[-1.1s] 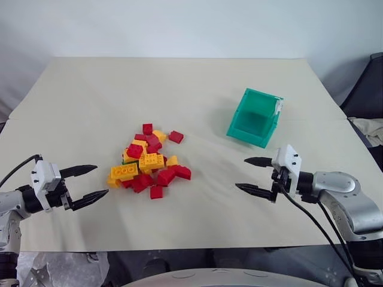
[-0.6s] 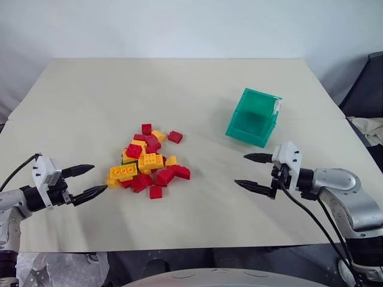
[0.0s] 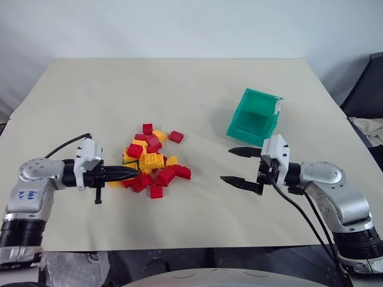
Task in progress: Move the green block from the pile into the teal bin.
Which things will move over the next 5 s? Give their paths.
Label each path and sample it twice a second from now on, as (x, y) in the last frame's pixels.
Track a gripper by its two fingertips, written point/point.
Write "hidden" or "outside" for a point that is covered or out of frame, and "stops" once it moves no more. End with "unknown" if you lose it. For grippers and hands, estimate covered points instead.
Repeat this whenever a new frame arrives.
green block: (130, 165) (133, 168) (136, 172) (139, 176) (139, 176) (139, 176) (141, 173) (146, 162) (204, 141) (230, 162) (230, 157)
long yellow block: (124, 172) (131, 182) (140, 195) (148, 208) (148, 208) (148, 208) (149, 208) (150, 207) (155, 206) (153, 207) (152, 208)
wide yellow block: (153, 161) (152, 155) (152, 147) (152, 139) (152, 139) (152, 139) (152, 139) (155, 138) hidden hidden (156, 138)
rectangular yellow block: (130, 156) (128, 151) (126, 144) (123, 138) (123, 138) (123, 138) (124, 137) (126, 136) (131, 136) (128, 136) hidden
small yellow block: (113, 181) (114, 180) (116, 178) (118, 177) (118, 177) (118, 177) (118, 177) (119, 176) (124, 174) (122, 175) (121, 176)
red studded block: (135, 151) (131, 143) (127, 133) (122, 123) (122, 123) (122, 123) (122, 123) hidden hidden (126, 121) hidden
small red block: (127, 181) (128, 184) (128, 188) (129, 192) (129, 192) (129, 192) (130, 192) (131, 191) (136, 189) hidden (133, 191)
small red block: (139, 185) (140, 187) (142, 190) (144, 193) (144, 193) (144, 193) (144, 192) (146, 192) (150, 190) (148, 191) (147, 192)
small red block: (156, 192) (158, 193) (161, 195) (164, 197) (164, 197) (164, 197) (164, 197) (166, 196) stops
small red block: (147, 179) (150, 180) (153, 182) (157, 184) (157, 184) (157, 184) (157, 184) (159, 184) (163, 182) (161, 183) (160, 183)
left gripper: (138, 172)/(138, 174) (139, 163)/(139, 166) (134, 156)/(134, 159) (130, 149)/(130, 151) (113, 166)/(119, 183) (129, 166)/(133, 189) (140, 165)/(142, 185) (144, 155)/(148, 168) (201, 132)/(206, 148) (216, 147)/(217, 168) (164, 137)/(169, 161)
right gripper: (227, 151)/(220, 177) (227, 149)/(219, 176) (227, 146)/(218, 173) (227, 143)/(218, 170) (222, 150)/(216, 178) (219, 151)/(212, 179) (222, 154)/(213, 182) (228, 149)/(218, 176) (253, 146)/(239, 171) (278, 147)/(259, 171) (292, 154)/(277, 179)

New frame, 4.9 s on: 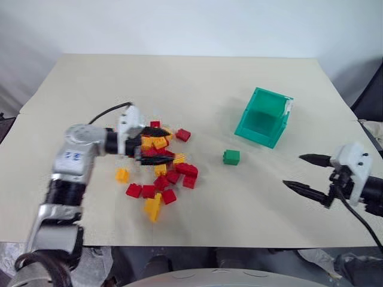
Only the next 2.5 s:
green block: (232, 157) (224, 156) (223, 156) (229, 142) (253, 108) (250, 118)
long yellow block: (153, 207) (147, 208) (146, 210) stops
wide yellow block: (157, 138) (150, 139) (148, 139) stops
small yellow block: (122, 175) (116, 177) (114, 179) stops
small red block: (134, 191) (128, 192) (127, 194) stops
small red block: (148, 191) (143, 193) (142, 194) stops
small red block: (169, 196) (163, 197) (162, 199) stops
small red block: (161, 183) (156, 184) (154, 185) stops
left gripper: (171, 134)/(175, 158) (134, 148)/(141, 173) (132, 163)/(141, 190) (132, 157)/(142, 183) (139, 133)/(150, 158) (145, 125)/(156, 149)
right gripper: (299, 157)/(282, 181) (267, 144)/(256, 168) (224, 143)/(219, 163) (233, 132)/(225, 147) (256, 104)/(250, 113) (259, 97)/(245, 109)

